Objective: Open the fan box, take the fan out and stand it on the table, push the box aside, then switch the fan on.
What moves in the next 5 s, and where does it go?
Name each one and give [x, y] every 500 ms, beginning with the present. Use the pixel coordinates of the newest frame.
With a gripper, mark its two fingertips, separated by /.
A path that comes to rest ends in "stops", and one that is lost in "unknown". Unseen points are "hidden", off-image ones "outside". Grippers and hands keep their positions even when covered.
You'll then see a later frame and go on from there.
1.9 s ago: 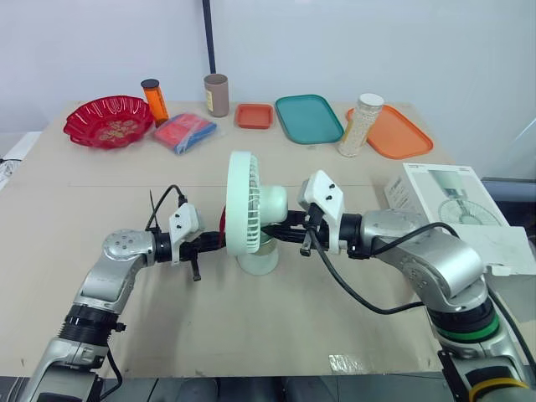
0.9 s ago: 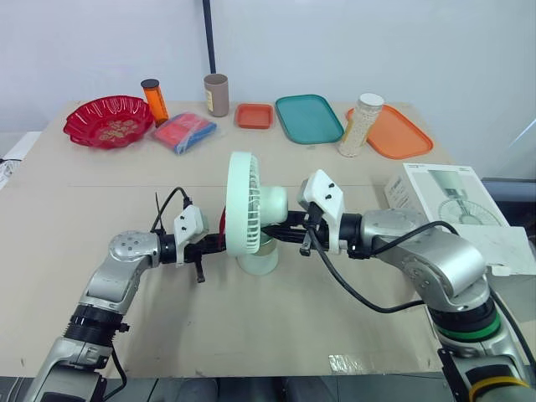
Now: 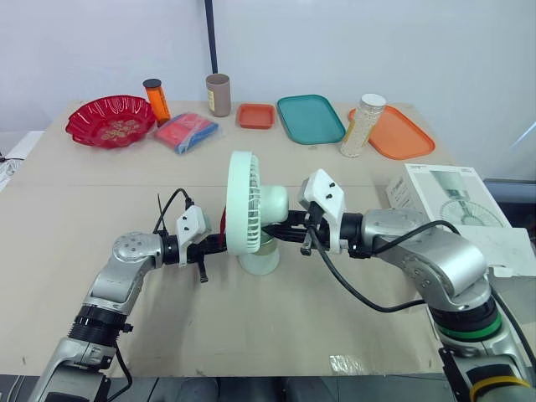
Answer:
mint green desk fan: [255, 211] [255, 211] [255, 210] [256, 210] [256, 211] [265, 213] [273, 216] [279, 219] [278, 217] [279, 213] [289, 211]
left gripper: [245, 235]/[245, 239] [245, 235]/[245, 239] [245, 235]/[245, 239] [245, 235]/[246, 238] [245, 232]/[246, 235] [228, 229]/[228, 233] [215, 232]/[216, 235] [216, 234]/[217, 236] [220, 229]/[221, 232] [222, 222]/[223, 226] [223, 218]/[224, 222]
right gripper: [265, 214]/[261, 228] [265, 214]/[261, 228] [265, 214]/[261, 228] [265, 214]/[261, 228] [265, 214]/[262, 229] [272, 218]/[268, 233] [278, 222]/[275, 237] [284, 225]/[281, 241] [287, 223]/[284, 238] [290, 219]/[286, 233] [298, 216]/[294, 231]

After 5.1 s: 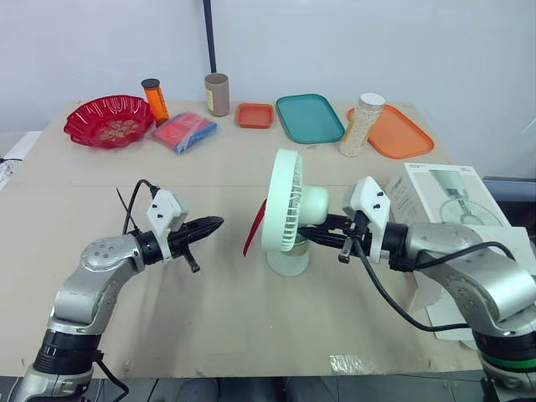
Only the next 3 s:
left gripper: [223, 218]/[224, 221] [224, 217]/[225, 221] [225, 217]/[226, 220] [222, 218]/[223, 221] [219, 220]/[220, 222] [204, 237]/[209, 247] [189, 252]/[204, 277]
right gripper: [300, 216]/[296, 230] [303, 217]/[298, 231] [306, 217]/[300, 233] [309, 216]/[302, 241] [313, 215]/[304, 250] [341, 236]/[320, 272] [368, 260]/[336, 294]

